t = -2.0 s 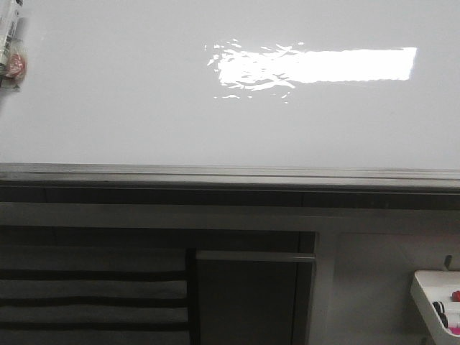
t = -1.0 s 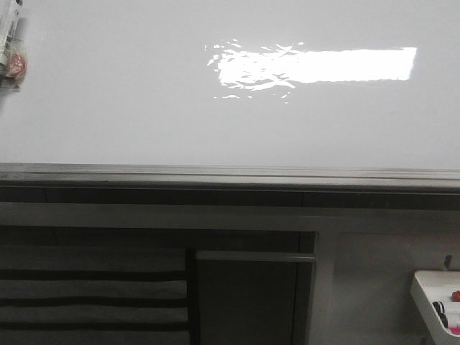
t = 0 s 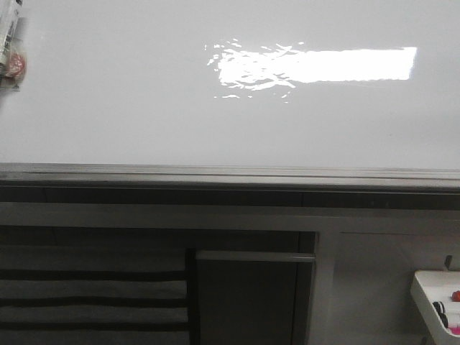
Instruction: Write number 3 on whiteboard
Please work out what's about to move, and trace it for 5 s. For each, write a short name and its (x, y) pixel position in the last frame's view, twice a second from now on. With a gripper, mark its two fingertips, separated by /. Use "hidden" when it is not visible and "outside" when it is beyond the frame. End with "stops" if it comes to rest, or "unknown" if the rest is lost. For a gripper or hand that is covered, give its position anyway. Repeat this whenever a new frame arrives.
white marker with taped red magnet: (7, 47) (7, 47) (7, 47) (7, 47) (7, 47) (7, 47) (8, 47) (11, 44) (30, 41) (75, 39) (121, 37)
left gripper: outside outside outside outside outside outside (22, 96)/(7, 63) (22, 95)/(16, 63) (25, 92)/(27, 60) (57, 96)/(58, 59) (90, 99)/(88, 58)

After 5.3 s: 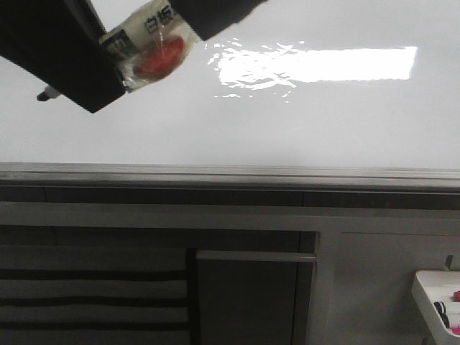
white marker with taped red magnet: (147, 36) (146, 36) (146, 36) (163, 35) (240, 28) (318, 22) (290, 17) (267, 37) (253, 69) (238, 103) (183, 18)
left gripper: (109, 101)/(106, 58) (109, 102)/(106, 58) (109, 103)/(107, 56) (103, 95)/(106, 41) (60, 56)/(61, 24) (17, 17)/(17, 7) (1, 13)/(2, 0) (2, 18)/(4, 0) (2, 18)/(4, 0) (3, 19)/(5, 0) (37, 43)/(48, 4)
right gripper: (198, 32)/(176, 6) (195, 32)/(173, 6) (195, 32)/(174, 7) (211, 31)/(190, 7) (288, 25)/(269, 7) (365, 19)/(348, 7) (327, 13)/(310, 4) (296, 34)/(278, 25) (278, 67)/(260, 59) (263, 102)/(243, 96) (223, 9)/(205, 0)

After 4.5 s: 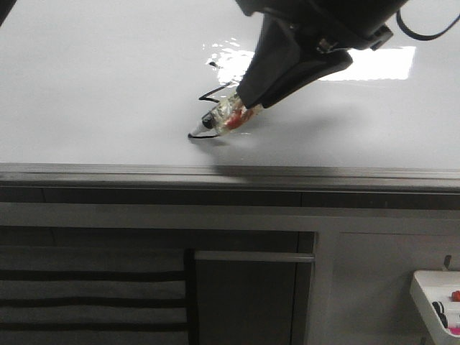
white marker with taped red magnet: (239, 105) (184, 18) (175, 17) (167, 17) (160, 14) (163, 12) (96, 7) (62, 28) (64, 46) (65, 46) (67, 52)
left gripper: (2, 18)/(4, 0) (36, 43)/(47, 4) (85, 59)/(89, 14) (134, 75)/(132, 25) (135, 88)/(136, 56) (137, 88)/(140, 62) (88, 68)/(80, 44) (61, 80)/(47, 47) (63, 96)/(48, 57) (63, 96)/(48, 57) (67, 93)/(51, 49)
right gripper: (264, 104)/(244, 98) (224, 10)/(205, 1) (220, 7)/(200, 0) (216, 4)/(196, 0) (211, 3)/(190, 0) (212, 4)/(191, 0) outside outside outside outside outside

